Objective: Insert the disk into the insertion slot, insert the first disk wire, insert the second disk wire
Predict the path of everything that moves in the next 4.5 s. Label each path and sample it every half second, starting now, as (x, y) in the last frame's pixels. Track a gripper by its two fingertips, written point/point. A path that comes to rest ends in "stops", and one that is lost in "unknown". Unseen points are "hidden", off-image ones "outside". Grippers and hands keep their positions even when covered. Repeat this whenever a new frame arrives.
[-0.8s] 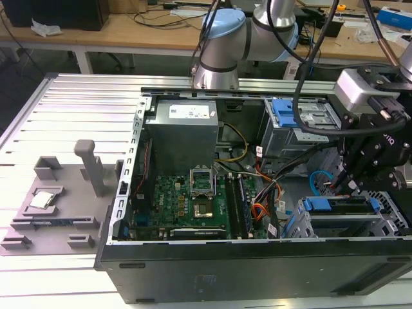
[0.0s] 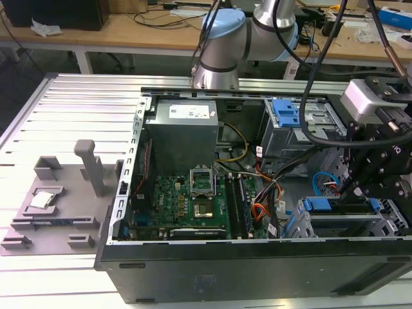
gripper: (345, 192)/(347, 196) (345, 193)/(347, 197) (346, 194)/(348, 197) (346, 193)/(348, 197) (346, 193)/(348, 196) (345, 193)/(347, 196) (345, 194)/(347, 198) (344, 196)/(346, 199) (346, 189)/(351, 197) (352, 181)/(357, 189)

